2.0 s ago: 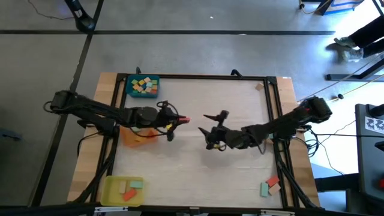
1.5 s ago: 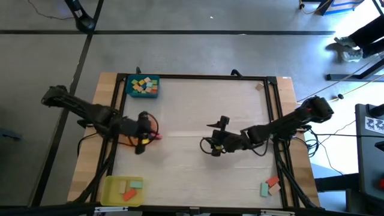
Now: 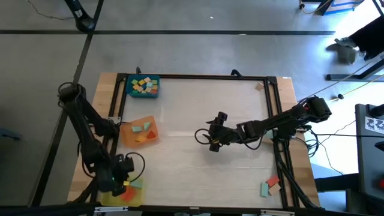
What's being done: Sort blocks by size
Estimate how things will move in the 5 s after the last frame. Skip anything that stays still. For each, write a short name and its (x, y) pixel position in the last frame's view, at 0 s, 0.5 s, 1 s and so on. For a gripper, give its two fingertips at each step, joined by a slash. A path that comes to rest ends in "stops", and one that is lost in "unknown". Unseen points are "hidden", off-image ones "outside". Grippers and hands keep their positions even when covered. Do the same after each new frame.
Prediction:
green rectangular block: (270, 134) (270, 134) (270, 134) (270, 134) (270, 134) (259, 134) (249, 131) hidden hidden hidden hidden
robot's left gripper: (129, 179)/(130, 185) (150, 152)/(150, 159) (165, 128)/(166, 134) (166, 126)/(167, 131) (170, 127)/(171, 132) (170, 127)/(171, 132) (170, 127)/(171, 132) (169, 131)/(170, 136) (169, 131)/(169, 137) (171, 131)/(171, 137) (173, 124)/(174, 134)
robot's right gripper: (203, 134)/(206, 123) (219, 125)/(224, 115) (253, 124)/(260, 119) (266, 129)/(267, 128) (270, 130)/(270, 130) (260, 131)/(260, 130) (241, 126)/(241, 126) (241, 130)/(246, 125) (240, 133)/(246, 128) (241, 132)/(244, 129) (221, 132)/(223, 129)

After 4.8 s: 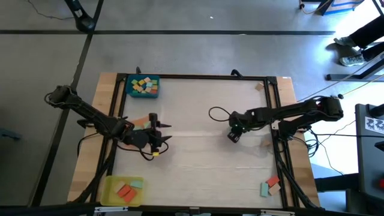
green rectangular block: hidden (208, 131) (202, 135) (199, 137) (198, 138) (186, 143) (158, 154) (139, 164) (133, 170) (127, 176) (125, 178)
robot's left gripper: (172, 127)/(172, 136) (179, 128)/(178, 137) (193, 131)/(191, 139) (200, 135)/(197, 142) (200, 139)/(198, 142) (195, 142)/(194, 144) (162, 149)/(161, 151) (129, 173)/(129, 174) (122, 180)/(123, 184) (135, 166)/(133, 173) (161, 140)/(160, 146)
robot's right gripper: (233, 132)/(236, 129) (207, 135)/(208, 132) (200, 140)/(199, 136) (198, 142)/(197, 138) (198, 141)/(197, 137) (203, 143)/(200, 136) (205, 143)/(205, 134) (206, 143)/(207, 134) (206, 142)/(207, 134) (207, 140)/(208, 132) (226, 136)/(228, 132)

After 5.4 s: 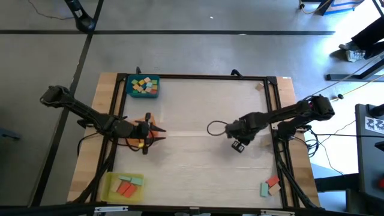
tan wooden block: (274, 189) hidden hidden hidden hidden hidden hidden hidden (253, 172) hidden hidden
green rectangular block: (264, 190) (264, 190) (264, 190) (264, 190) (259, 190) (256, 190) hidden hidden hidden (235, 163) (235, 163)
red rectangular block: (272, 181) hidden hidden hidden hidden (268, 171) hidden (268, 171) (266, 169) hidden hidden
robot's right gripper: (244, 141)/(245, 140) (256, 177)/(257, 176) (275, 193)/(276, 192) (268, 185)/(269, 183) (258, 174)/(259, 172) (254, 181)/(255, 180) (258, 190)/(259, 189) (239, 178)/(240, 176) (239, 172)/(240, 170) (244, 173)/(244, 171) (247, 173)/(248, 166)

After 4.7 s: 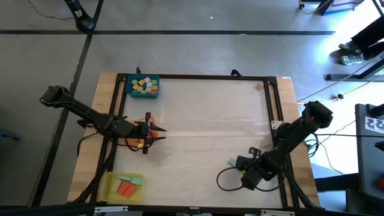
tan wooden block: hidden hidden hidden hidden hidden hidden (205, 128) (196, 123) (194, 122) stops
robot's left gripper: (167, 132)/(166, 137) (166, 132)/(166, 138) (166, 132)/(166, 138) (166, 132)/(166, 138) (166, 132)/(166, 138) (168, 126)/(168, 135) (172, 111)/(175, 118) (184, 112)/(187, 118) (189, 113)/(192, 119) stops
robot's right gripper: (244, 171)/(244, 169) (253, 178)/(252, 167) (254, 177)/(252, 166) (252, 173)/(251, 168) (250, 176)/(251, 171) (229, 162)/(230, 157) (210, 134)/(212, 129) (193, 125)/(195, 120) (189, 124)/(191, 119) stops

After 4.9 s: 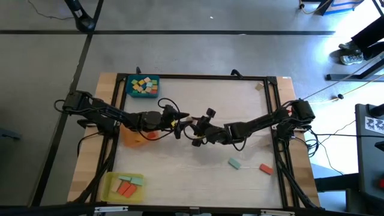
tan wooden block: (193, 121) (191, 120) (179, 130) (151, 154) hidden hidden hidden (124, 182) stops
robot's left gripper: (190, 116)/(193, 122) (191, 117)/(192, 120) (181, 125)/(181, 127) (155, 149)/(154, 151) (139, 171)/(138, 173) (133, 177)/(132, 181) (143, 163)/(142, 170) (158, 143)/(158, 151) (159, 142)/(159, 150) stops
robot's right gripper: (189, 123)/(191, 118) (188, 125)/(191, 119) (198, 142)/(200, 135) (206, 147)/(207, 140) (209, 141)/(211, 135) (208, 140)/(210, 133) (212, 147)/(214, 140) (234, 166)/(238, 161) (233, 166)/(236, 161) (232, 165)/(235, 160) (224, 163)/(226, 158)

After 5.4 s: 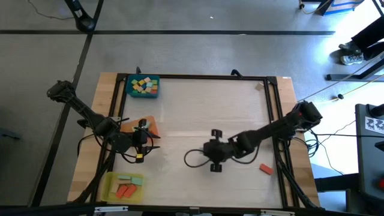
green rectangular block: hidden (184, 139) (182, 139) (179, 138) (178, 137) (176, 136) (156, 143) (138, 163) (135, 175) (135, 184) (134, 194)
robot's left gripper: (161, 139)/(160, 147) (168, 139)/(167, 148) (174, 134)/(174, 142) (177, 130)/(176, 142) (180, 131)/(179, 141) (178, 133)/(178, 139) (162, 138)/(161, 144) (143, 160)/(142, 165) (127, 178)/(127, 184) (137, 169)/(136, 177) (159, 154)/(156, 163)
robot's right gripper: (206, 155)/(206, 149) (184, 144)/(185, 138) (180, 143)/(180, 137) (176, 142)/(176, 136) (175, 142)/(175, 135) (176, 142)/(176, 135) (193, 150)/(192, 139) (199, 150)/(198, 140) (200, 150)/(199, 140) (205, 150)/(205, 140) (232, 142)/(236, 135)

